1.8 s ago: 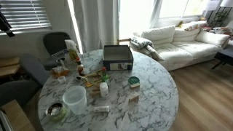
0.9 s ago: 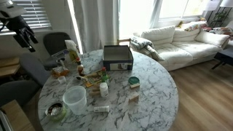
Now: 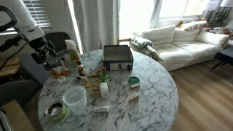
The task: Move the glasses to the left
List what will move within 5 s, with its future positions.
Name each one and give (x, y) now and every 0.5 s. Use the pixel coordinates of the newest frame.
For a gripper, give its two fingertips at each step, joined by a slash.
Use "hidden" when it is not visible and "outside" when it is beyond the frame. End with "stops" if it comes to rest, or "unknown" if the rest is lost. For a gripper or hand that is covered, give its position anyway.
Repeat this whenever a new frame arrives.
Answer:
clear-framed glasses: (79, 80) (79, 80) (79, 80) (79, 80) (79, 80) (79, 80) (79, 79) (80, 77) (81, 75) (80, 73) (79, 61)
gripper: (49, 67)/(56, 58) (62, 74)/(68, 64) (69, 84)/(76, 74) (70, 86)/(77, 76) (75, 85)/(82, 76) (78, 84)/(85, 76) (84, 82)/(87, 79) (86, 81)/(87, 80) (85, 75)/(86, 74) (83, 73)/(84, 72) (84, 63)/(85, 62)

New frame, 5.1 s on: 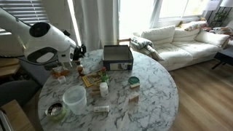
clear-framed glasses: (79, 57) (78, 55) (74, 47) (73, 45) (76, 47) (81, 51) (83, 51) (83, 51) (80, 51) (81, 52) hidden
gripper: (83, 58)/(84, 57) (83, 57)/(84, 56) (78, 47)/(78, 46) (75, 42)/(75, 41) (80, 46)/(80, 45) (83, 50)/(83, 49) (85, 49)/(86, 48) (85, 49)/(86, 48) (83, 48)/(83, 47) (85, 48)/(85, 46) (86, 51)/(86, 49)

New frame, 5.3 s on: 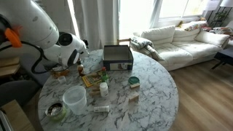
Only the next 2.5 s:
gripper: (87, 53)/(87, 49) (86, 53)/(88, 44) (80, 50)/(82, 40) (76, 47)/(77, 38) (79, 44)/(79, 35) (81, 42)/(81, 33)

